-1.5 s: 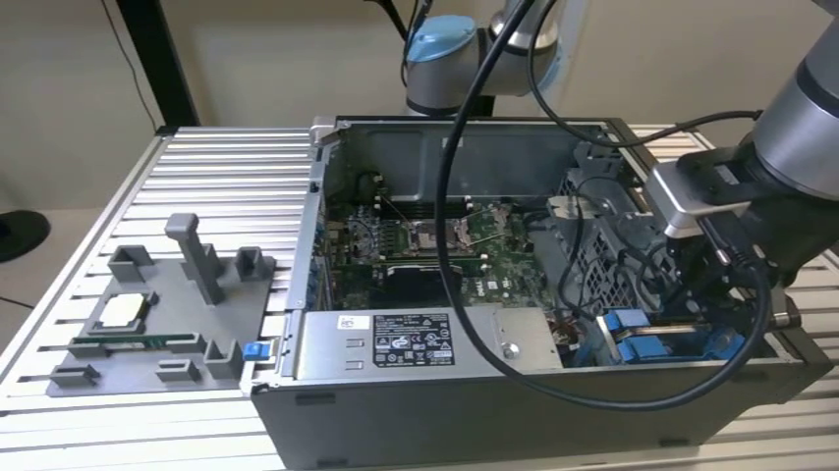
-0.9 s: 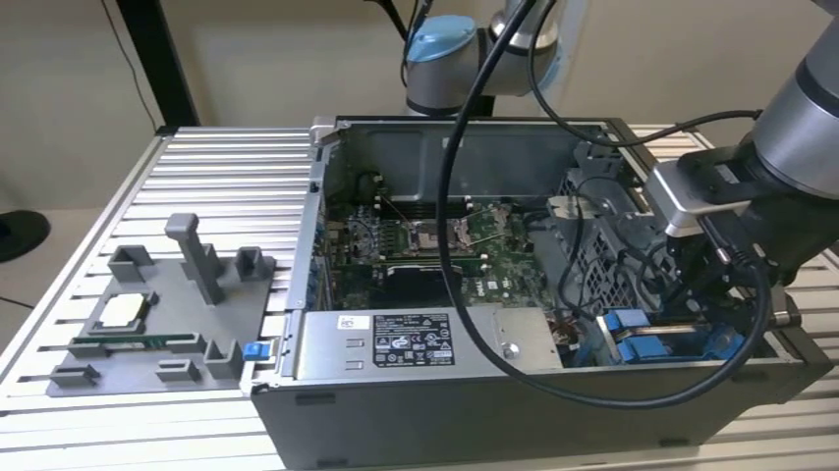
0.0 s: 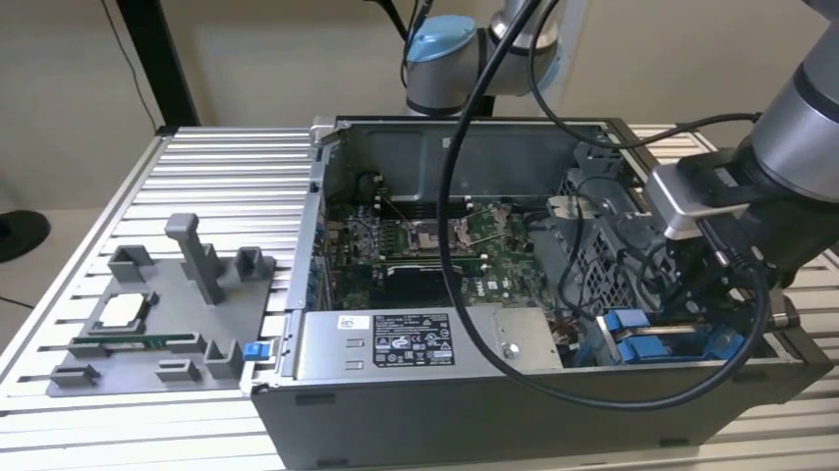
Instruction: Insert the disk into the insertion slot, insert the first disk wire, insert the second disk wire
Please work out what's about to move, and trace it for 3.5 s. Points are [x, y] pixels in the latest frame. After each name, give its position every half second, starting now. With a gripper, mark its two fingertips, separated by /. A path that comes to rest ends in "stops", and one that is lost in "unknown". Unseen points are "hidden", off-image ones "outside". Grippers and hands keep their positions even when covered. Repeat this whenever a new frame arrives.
gripper: [677, 306]/[677, 306] [675, 308]/[675, 308] [674, 309]/[674, 309] [660, 261]/[707, 345] [670, 244]/[722, 330] [680, 228]/[735, 315] [691, 211]/[750, 299] [698, 199]/[761, 288]

